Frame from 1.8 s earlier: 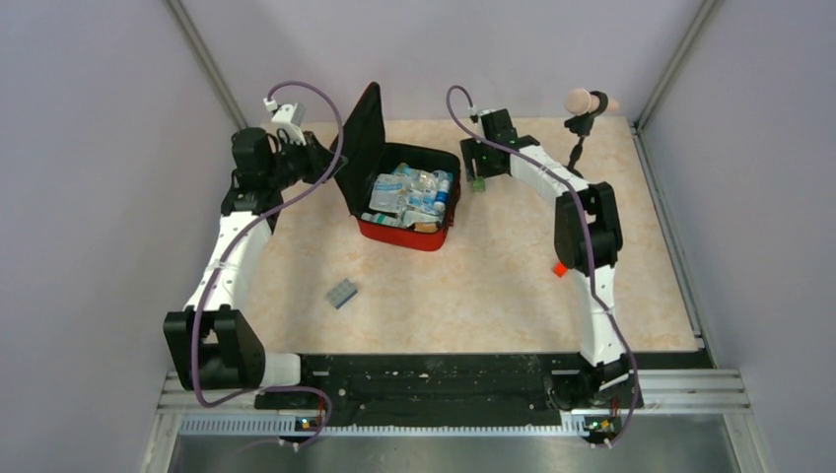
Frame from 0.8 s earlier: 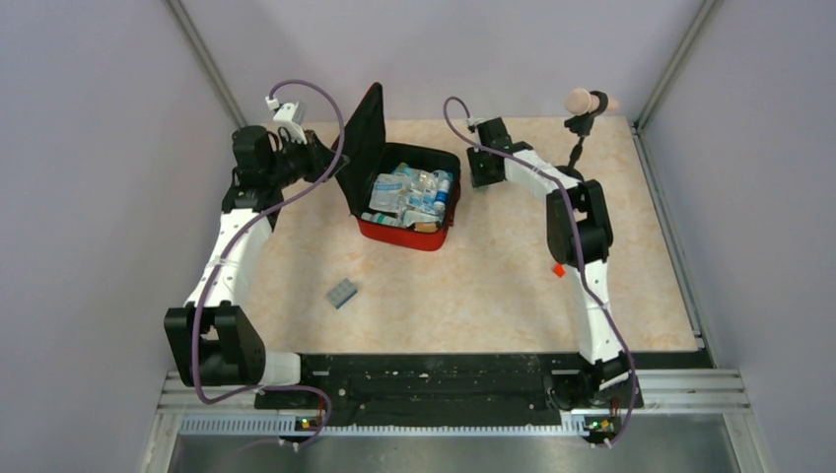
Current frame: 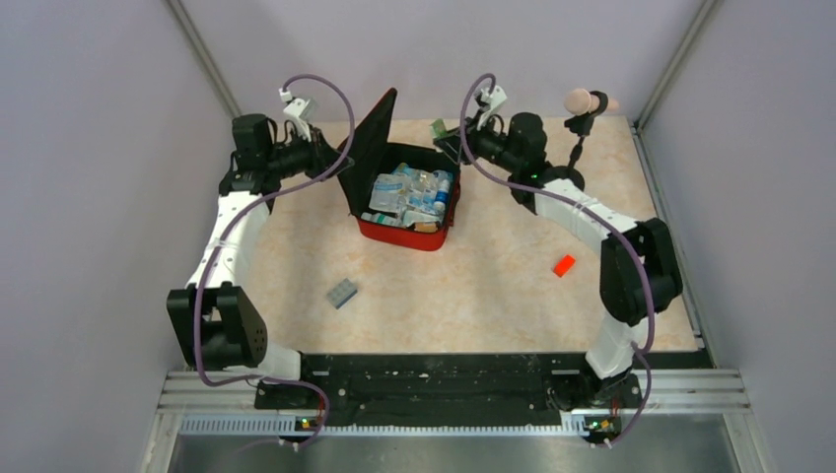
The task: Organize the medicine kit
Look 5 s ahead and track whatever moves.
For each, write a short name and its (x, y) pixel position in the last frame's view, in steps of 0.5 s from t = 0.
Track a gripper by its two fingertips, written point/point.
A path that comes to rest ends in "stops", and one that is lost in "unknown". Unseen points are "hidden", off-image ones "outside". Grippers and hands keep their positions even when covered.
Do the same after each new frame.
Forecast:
small green box: (439, 128) (397, 126) (381, 126) (375, 127) (375, 128) (386, 122) (403, 139) (414, 156) (421, 168) (428, 171) (430, 169)
robot's left gripper: (352, 160)/(353, 161) (350, 155)/(351, 156) (353, 158)/(355, 159) (350, 156)/(351, 156) (351, 157)/(355, 157) (356, 155)/(369, 154) (371, 165)/(391, 169) (382, 169)/(402, 181) (385, 165)/(410, 182) (371, 156)/(398, 173) (354, 125)/(382, 140)
robot's right gripper: (435, 139)/(442, 135) (389, 139)/(394, 134) (377, 130)/(382, 124) (367, 135)/(372, 129) (370, 138)/(375, 134) (383, 121)/(388, 121) (401, 139)/(404, 143) (411, 146)/(413, 153) (416, 162)/(419, 170) (425, 165)/(428, 173) (427, 162)/(430, 169)

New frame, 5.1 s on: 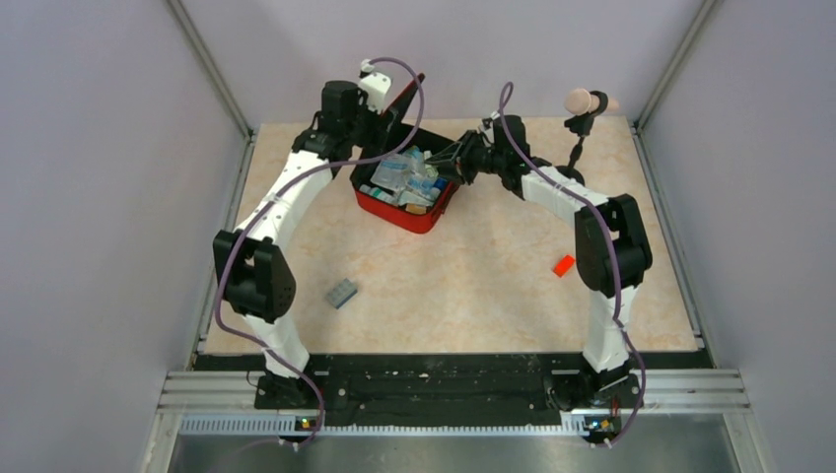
small green box: (430, 169) (430, 167) (431, 166) (432, 162) (429, 146) (407, 130) (394, 152) (390, 156) (391, 154) (393, 147) (394, 140)
robot's left gripper: (353, 119)/(380, 133) (354, 120)/(386, 134) (361, 114)/(390, 126) (352, 99)/(376, 111) (356, 111)/(379, 130) (358, 123)/(380, 141) (357, 130)/(380, 144) (358, 131)/(380, 145) (357, 129)/(379, 143) (357, 130)/(378, 143) (361, 139)/(381, 151)
robot's right gripper: (427, 163)/(431, 170) (428, 162)/(431, 169) (429, 162)/(432, 169) (432, 161)/(435, 168) (429, 149)/(432, 156) (399, 127)/(402, 133) (390, 146)/(393, 153) (385, 151)/(388, 158) (390, 145)/(393, 153) (389, 133)/(391, 140) (391, 129)/(394, 141)

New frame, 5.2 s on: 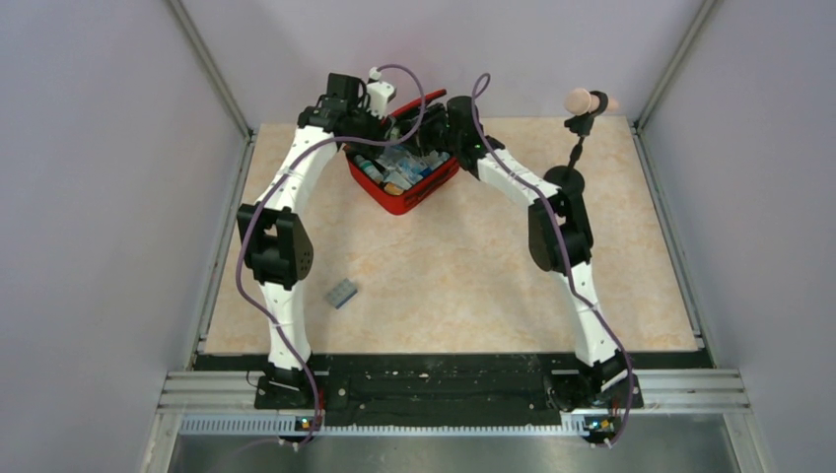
red first-aid case: (402, 154) (402, 153) (402, 153) (402, 152) (401, 149) (401, 148) (400, 146) (405, 151) (409, 157) (421, 173) (422, 175)
small green box: (395, 136) (398, 136) (398, 135) (396, 132) (394, 125) (395, 124) (393, 119) (389, 130) (386, 140) hidden hidden
robot's left gripper: (362, 140)/(382, 152) (361, 139)/(381, 151) (360, 139)/(379, 150) (360, 138)/(380, 149) (361, 137)/(380, 147) (362, 138)/(381, 147) (362, 129)/(372, 132) (364, 125)/(366, 125) (356, 144)/(365, 146) (422, 156)/(440, 172) (367, 158)/(386, 158)
robot's right gripper: (391, 124)/(394, 139) (391, 121)/(394, 142) (393, 124)/(395, 138) (390, 125)/(391, 130) (384, 115)/(388, 132) (384, 107)/(392, 138) (389, 106)/(399, 136) (408, 117)/(426, 140) (438, 150)/(462, 152) (477, 161)/(501, 158) (473, 175)/(494, 172)

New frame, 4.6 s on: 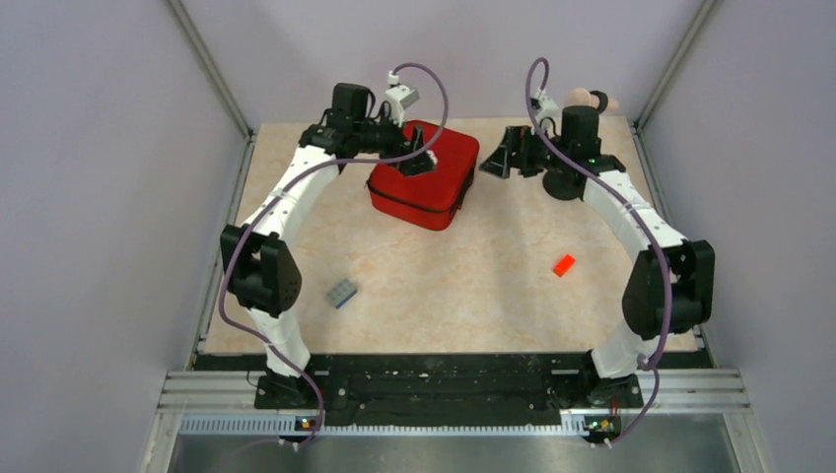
red first-aid case: (422, 175) (422, 175) (422, 176) (419, 181) (415, 193) (410, 205) (405, 216) (401, 228) (398, 234) stops
robot's left gripper: (414, 151)/(434, 166) (370, 162)/(389, 160) (367, 207)/(385, 199) (368, 204)/(382, 198) (344, 174)/(361, 174) (366, 164)/(383, 165) (337, 217)/(358, 219) (347, 232)/(356, 231) (344, 189)/(358, 192) (349, 178)/(361, 186) (352, 193)/(363, 198)
robot's right gripper: (480, 167)/(504, 163) (467, 172)/(488, 168) (449, 140)/(473, 130) (451, 165)/(461, 159) (460, 208)/(475, 196) (451, 209)/(458, 201) (460, 215)/(472, 201) (451, 195)/(461, 186) (474, 210)/(481, 191) (471, 219)/(467, 201) (461, 219)/(457, 208)

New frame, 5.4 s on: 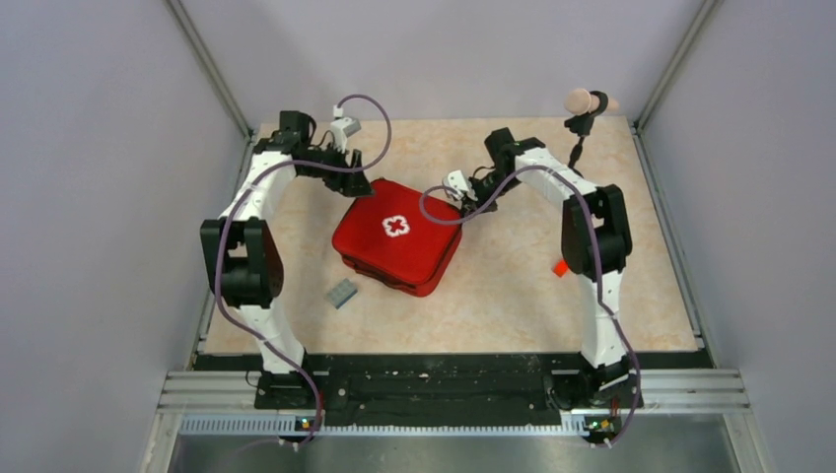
red first-aid case: (397, 236) (392, 229) (386, 234) (384, 249) (388, 250) (386, 248) (383, 241) (381, 232) (376, 237) (377, 247) (381, 257)
grey rectangular block: (342, 293) (342, 293) (340, 297) (337, 307) (337, 314) stops
robot's left gripper: (362, 186)/(375, 193) (418, 166)/(426, 182) (422, 192)/(426, 204) (421, 207)/(421, 207) (417, 196)/(417, 196) (412, 195)/(412, 195) (382, 173)/(382, 173) (408, 160)/(412, 163) (407, 196)/(409, 197) (408, 198)/(408, 198) (420, 209)/(420, 210)
robot's right gripper: (462, 218)/(461, 217) (455, 196)/(455, 195) (438, 192)/(438, 192) (431, 199)/(431, 199) (436, 186)/(436, 186) (441, 190)/(441, 190) (448, 189)/(448, 189) (443, 186)/(443, 185) (429, 187)/(430, 187) (435, 189)/(438, 164) (454, 199)/(450, 171)

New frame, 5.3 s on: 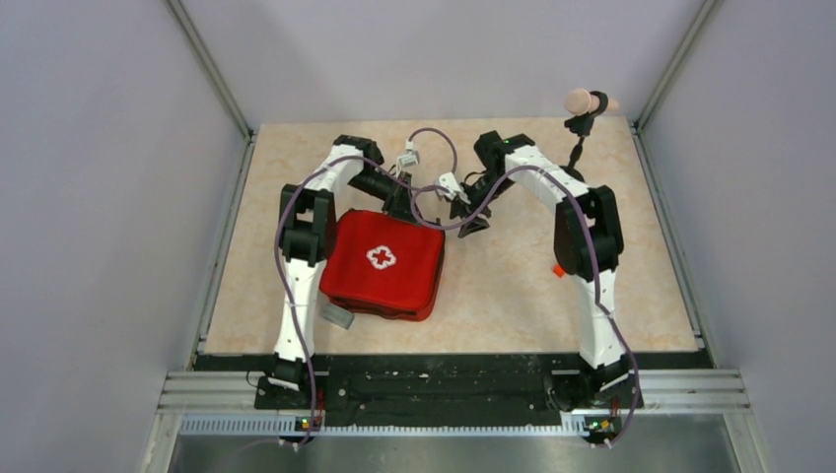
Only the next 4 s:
red first-aid case: (383, 264) (383, 262) (385, 260) (386, 246) (388, 229) stops
robot's left gripper: (422, 222)/(422, 223) (425, 211)/(426, 215) (332, 179)/(357, 174) (349, 225)/(350, 224) (361, 164)/(373, 164) (356, 157)/(369, 157) (362, 166)/(373, 164) (367, 171)/(376, 168) (367, 172)/(376, 169)

